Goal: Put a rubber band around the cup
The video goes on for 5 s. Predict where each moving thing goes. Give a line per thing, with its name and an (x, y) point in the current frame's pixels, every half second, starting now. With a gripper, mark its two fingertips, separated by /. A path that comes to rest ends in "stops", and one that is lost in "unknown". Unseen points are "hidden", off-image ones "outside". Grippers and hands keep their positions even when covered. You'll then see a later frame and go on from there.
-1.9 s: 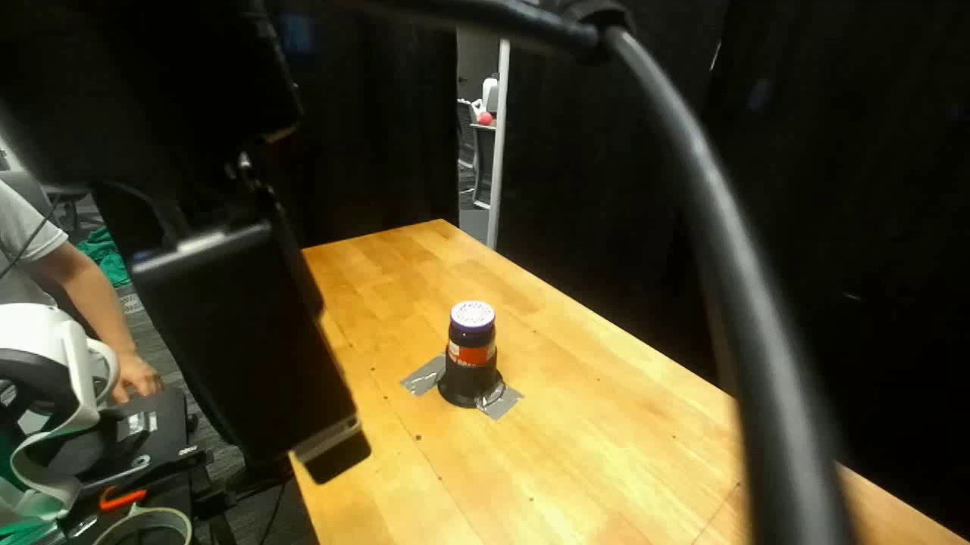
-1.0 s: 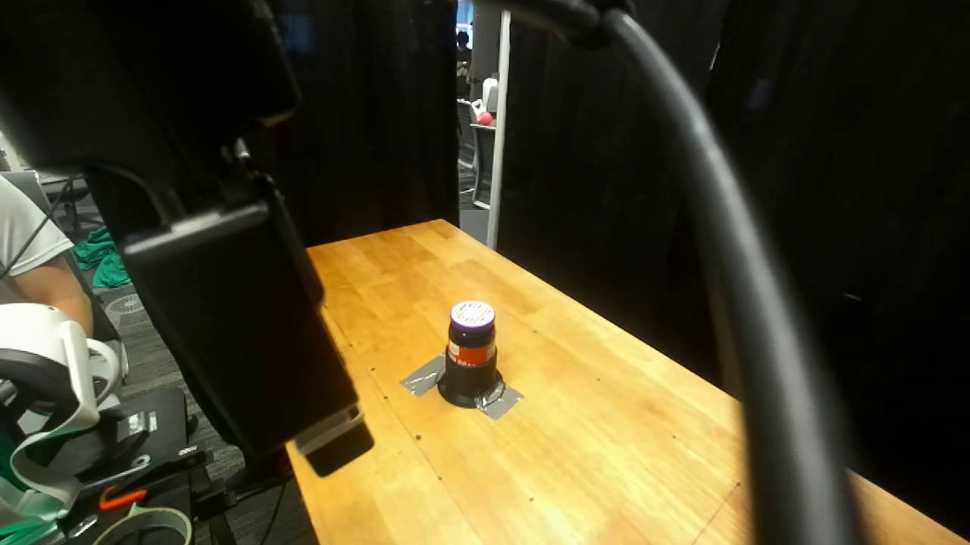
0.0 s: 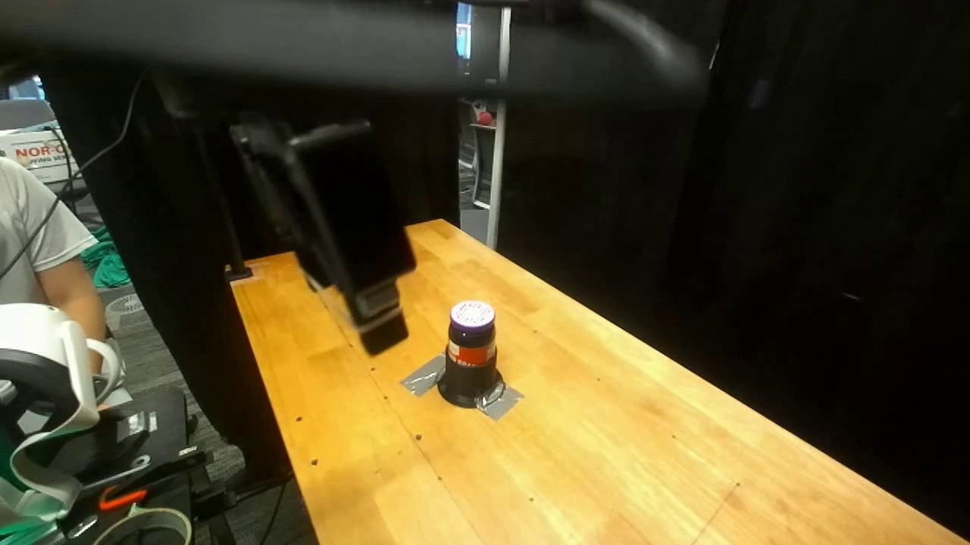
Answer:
rubber band: (346, 295) (407, 208) (458, 239) (471, 266) (485, 292) (485, 307) (486, 323) (484, 324) (482, 316) (471, 316) (461, 335)
gripper: (384, 357)/(329, 296) (440, 232)/(386, 220) (479, 264)/(440, 245) (495, 295)/(462, 269) (500, 316)/(470, 290) (499, 328)/(471, 302) (500, 348)/(473, 320) (497, 350)/(470, 322) (493, 346)/(466, 318) (482, 343)/(456, 314) (461, 365)/(438, 332)

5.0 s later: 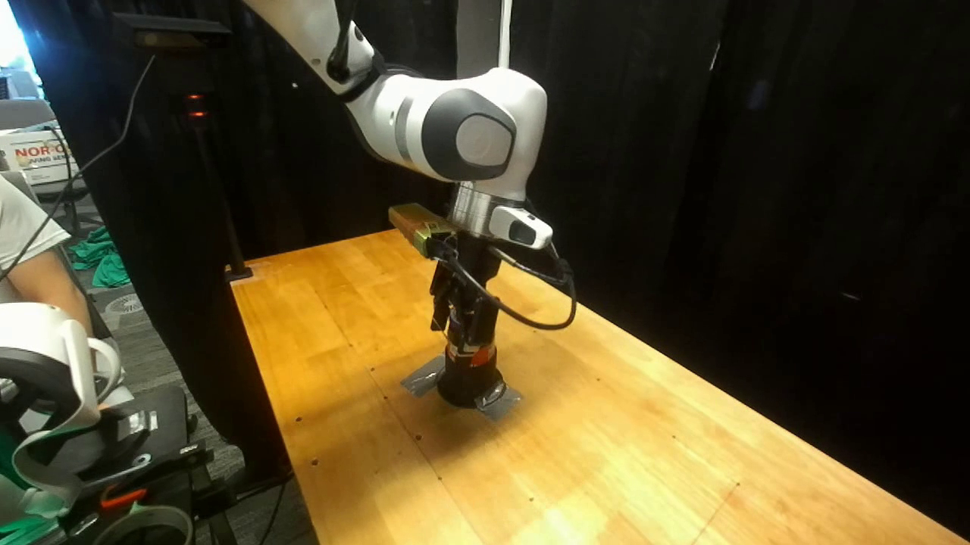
gripper: (461, 365)/(438, 332) (459, 395)/(439, 356) (450, 390)/(437, 357) (444, 379)/(440, 370) (454, 375)/(451, 369) (450, 359)/(447, 353) (434, 337)/(431, 332) (432, 341)/(430, 336) (421, 334)/(419, 330) (423, 329)/(421, 325) (437, 317)/(435, 313)

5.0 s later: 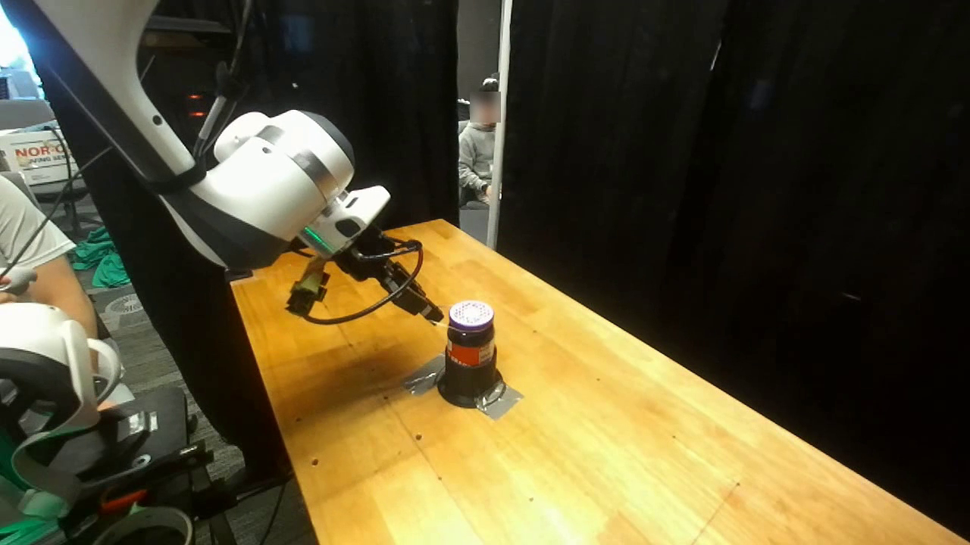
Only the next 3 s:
gripper: (437, 317)/(435, 313) (440, 325)/(439, 321) (436, 317)/(436, 314) (428, 298)/(427, 294) (415, 306)/(414, 300) (379, 393)/(375, 367) (346, 412)/(334, 386)

